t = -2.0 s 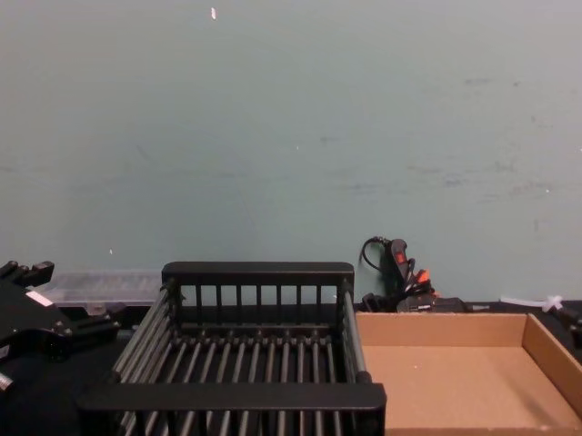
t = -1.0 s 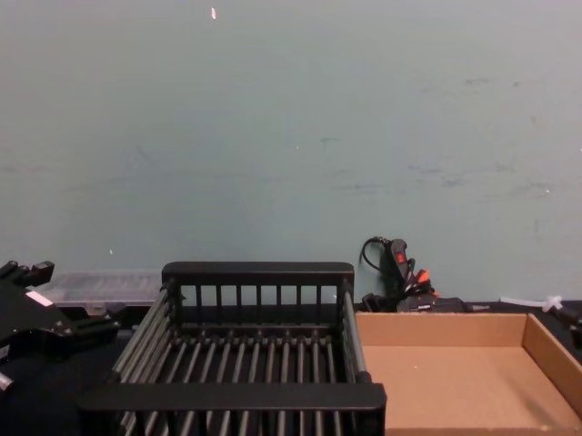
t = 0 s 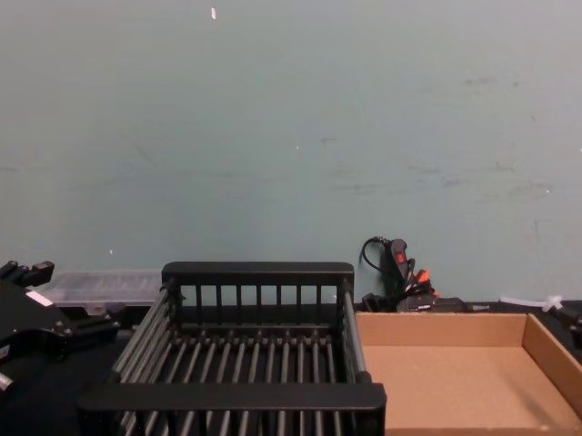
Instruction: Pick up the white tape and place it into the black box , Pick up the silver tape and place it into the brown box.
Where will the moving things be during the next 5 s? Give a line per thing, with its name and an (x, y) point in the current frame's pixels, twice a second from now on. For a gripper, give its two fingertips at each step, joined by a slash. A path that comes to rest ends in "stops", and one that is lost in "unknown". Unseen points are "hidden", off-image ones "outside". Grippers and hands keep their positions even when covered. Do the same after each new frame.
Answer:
robot's right gripper: (565, 305)/outside (565, 303)/outside (561, 308)/outside (551, 317)/outside (550, 360)/outside (553, 434)/outside outside outside outside stops

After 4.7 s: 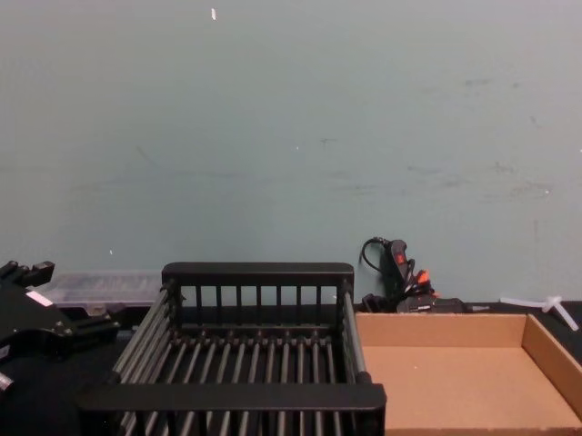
silver tape roll: hidden hidden hidden hidden hidden (555, 405) (529, 326) (497, 301) (478, 323) (475, 349) (489, 374)
robot's right gripper: outside outside outside outside outside (571, 369)/outside (545, 287)/(556, 284) (512, 257)/(523, 255) (490, 297)/(501, 295) (487, 325)/(497, 323) (484, 326)/(500, 322)

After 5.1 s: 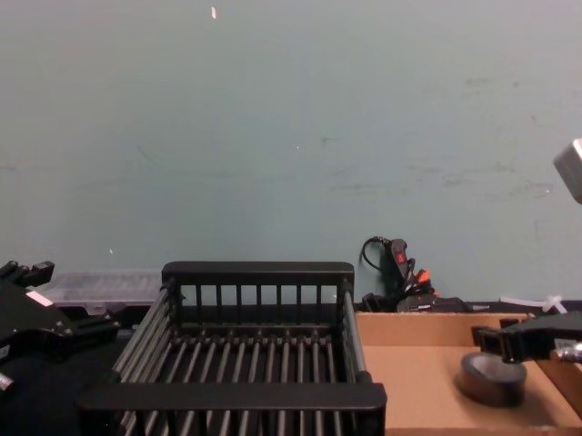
robot's right gripper: (481, 326)/(501, 322) (465, 328)/(514, 318) (459, 330)/(521, 317) (460, 308)/(522, 295) (461, 316)/(519, 292) (472, 403)/(519, 358) outside/(488, 432) outside outside outside outside

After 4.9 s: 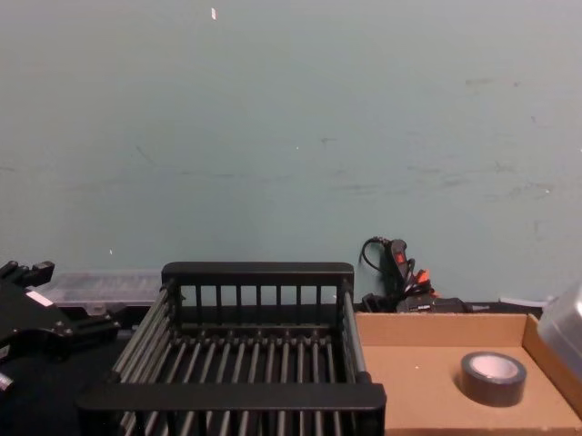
white tape roll: hidden hidden hidden hidden hidden hidden hidden (389, 432) (359, 370) (320, 297) (289, 293)
robot's right gripper: outside outside outside outside outside outside outside (401, 411)/(406, 402) (371, 306)/(377, 300) (343, 255)/(350, 251) (316, 258)/(323, 255)

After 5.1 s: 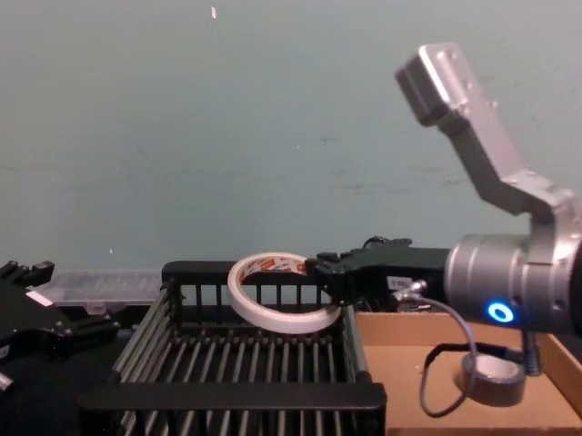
white tape roll: (285, 292) (278, 313) (278, 329) (286, 361) (297, 391) stops
robot's right gripper: (313, 260)/(320, 257) (306, 282)/(313, 279) (305, 296)/(312, 293) (299, 297)/(314, 291) (282, 302)/(326, 285) (276, 300)/(336, 278) (326, 226)/(389, 211) (439, 222)/(503, 208) (497, 300)/(562, 283) (501, 317)/(566, 301) (501, 316)/(566, 300)

